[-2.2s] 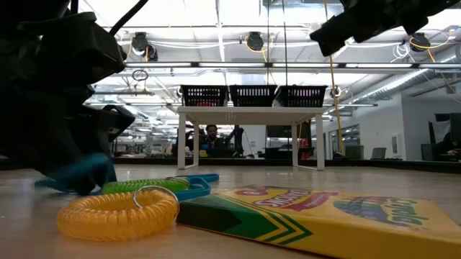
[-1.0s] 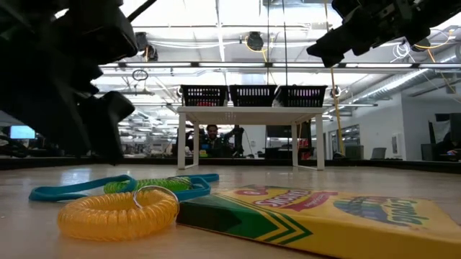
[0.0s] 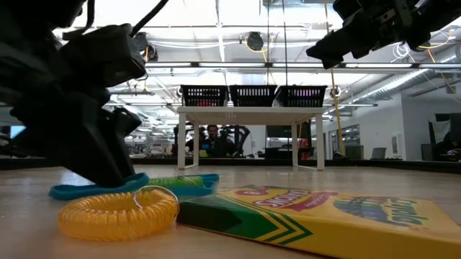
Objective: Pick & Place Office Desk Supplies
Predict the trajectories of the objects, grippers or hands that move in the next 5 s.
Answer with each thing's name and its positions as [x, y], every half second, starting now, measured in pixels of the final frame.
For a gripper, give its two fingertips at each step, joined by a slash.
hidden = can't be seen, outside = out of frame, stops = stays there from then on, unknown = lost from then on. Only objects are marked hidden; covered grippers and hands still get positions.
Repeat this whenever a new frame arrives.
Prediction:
blue rubber band: [99, 187] [153, 119] [195, 95] [237, 71] [279, 47] [276, 52] [276, 56] [279, 58] [285, 54] [291, 51] [294, 67]
robot's left gripper: [117, 202]/[102, 204] [164, 119]/[164, 119] [227, 45]/[228, 45] [267, 35]/[267, 35] [279, 44]/[280, 44] [279, 47]/[279, 47] [278, 47]/[279, 47] [280, 45]/[283, 41] [253, 27]/[262, 14] [205, 33]/[211, 22] [179, 50]/[186, 37]
robot's right gripper: [316, 44]/[308, 51] [316, 44]/[308, 50] [314, 41]/[307, 50] [301, 31]/[295, 41] [295, 37]/[285, 50] [291, 36]/[282, 48] [287, 42]/[286, 44] [284, 52]/[284, 52] [286, 51]/[286, 51] [291, 33]/[291, 33] [290, 67]/[290, 67]

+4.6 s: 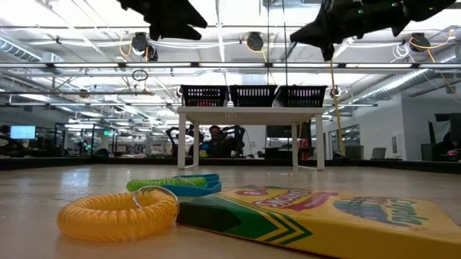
blue rubber band: [292, 50] [294, 71] [296, 83] hidden hidden hidden hidden hidden hidden hidden hidden
blue rubber band: [185, 189] [185, 189] [185, 189] [185, 189] [185, 189] [185, 189] [190, 188] [195, 187] stops
green coil keychain: [167, 185] [167, 185] [167, 185] [167, 185] [167, 185] [167, 185] [169, 185] [172, 185] [172, 183] [168, 180] [184, 130]
robot's left gripper: [201, 37]/[207, 25] [177, 55]/[185, 42] [182, 68]/[191, 56] [182, 67]/[192, 55] [183, 68]/[192, 54] [203, 74]/[207, 54] [190, 132]/[177, 120] [173, 178]/[153, 174] [180, 213]/[170, 219] [171, 216]/[169, 217] [203, 113]/[203, 112]
robot's right gripper: [291, 37]/[291, 37] [291, 72]/[291, 72] [291, 75]/[294, 78] [289, 70]/[294, 77] [292, 11]/[285, 26] outside outside outside outside outside outside/[304, 9]

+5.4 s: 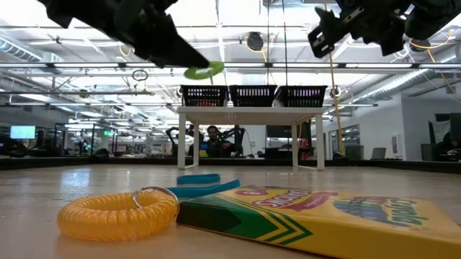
green coil keychain: [205, 70] [194, 41] [196, 37] [204, 66] [201, 79] [204, 79] hidden hidden hidden hidden hidden
robot's left gripper: [209, 66]/[209, 66] [195, 41]/[195, 40] [196, 32]/[197, 30] [203, 63]/[205, 62] [199, 78]/[201, 77] [203, 77]/[205, 76] [201, 78]/[206, 76] [213, 71]/[220, 65] [228, 31]/[224, 14] [204, 119]/[197, 108] [202, 184]/[199, 186]
robot's right gripper: outside/[317, 6] [345, 12]/[327, 29] [331, 37]/[320, 49] [336, 25]/[324, 38] [348, 22]/[335, 35] [348, 22]/[335, 35] [344, 30]/[333, 42] [338, 36]/[329, 47] stops

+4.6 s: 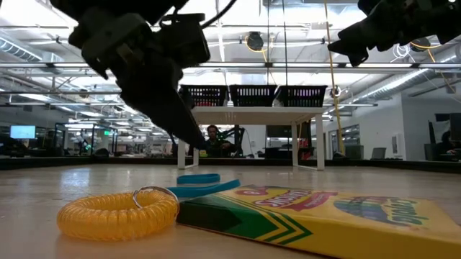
blue rubber band: [198, 178] [198, 178] [204, 165] [213, 142] [249, 47] [294, 17] [300, 23] [298, 39] [298, 42] [311, 40] [300, 47]
robot's left gripper: [204, 144]/[199, 137] [199, 193]/[196, 196] [184, 202]/[184, 203] [203, 138]/[203, 138] [251, 37]/[251, 36] [291, 9]/[291, 9] [301, 9]/[301, 9] [297, 21]/[297, 21] [297, 23]/[297, 22] [293, 29]/[295, 24] [242, 8]/outside
robot's right gripper: [338, 35]/[329, 47] [338, 35]/[329, 47] [338, 35]/[329, 47] [338, 36]/[329, 47] [333, 35]/[323, 46] [316, 36]/[308, 45] [315, 20]/[301, 34] [306, 26]/[297, 35] [307, 35]/[305, 36] [306, 34]/[306, 34] [299, 47]/[299, 47]

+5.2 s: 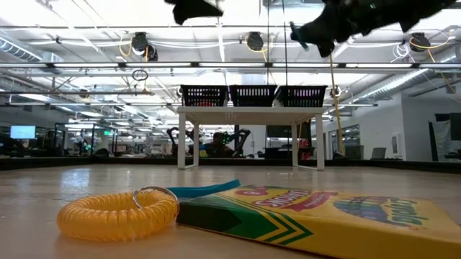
blue rubber band: [298, 36] [290, 63] [291, 83] hidden hidden hidden hidden hidden hidden hidden hidden
robot's left gripper: [223, 14]/outside [203, 70]/[211, 60] [202, 74]/[209, 64] [203, 72]/[211, 61] [203, 72]/[211, 61] [204, 72]/[212, 58] [209, 71]/[211, 50] [203, 142]/[196, 128] [196, 193]/[187, 188] [186, 219]/[179, 229] [181, 223]/[181, 223]
robot's right gripper: [292, 38]/[292, 38] [288, 58]/[288, 58] [296, 82]/[297, 83] [293, 82]/[299, 84] [283, 52]/[285, 60] [293, 1]/[283, 18] outside/[302, 18] [318, 26]/[300, 42] [321, 35]/[304, 50] stops

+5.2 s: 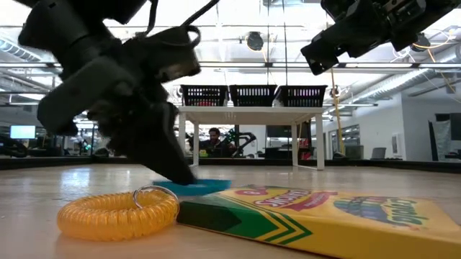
blue rubber band: [192, 186] [205, 101] [230, 57] [252, 33] [253, 46] [249, 51] [258, 37] [257, 41] [256, 41] stops
robot's left gripper: [192, 186]/[192, 186] [209, 94]/[209, 94] [246, 35]/[246, 35] [254, 29]/[254, 29] [255, 38]/[255, 38] [257, 45]/[257, 45] [261, 34]/[261, 34] stops
robot's right gripper: [320, 35]/[304, 50] [318, 32]/[302, 46] [318, 32]/[302, 46] [288, 34]/[279, 49] [271, 31]/[263, 48] [271, 28]/[263, 42] [269, 32]/[263, 42] [276, 21]/[265, 40] [271, 21]/[263, 38] [269, 25]/[264, 33] [264, 31]/[264, 31]

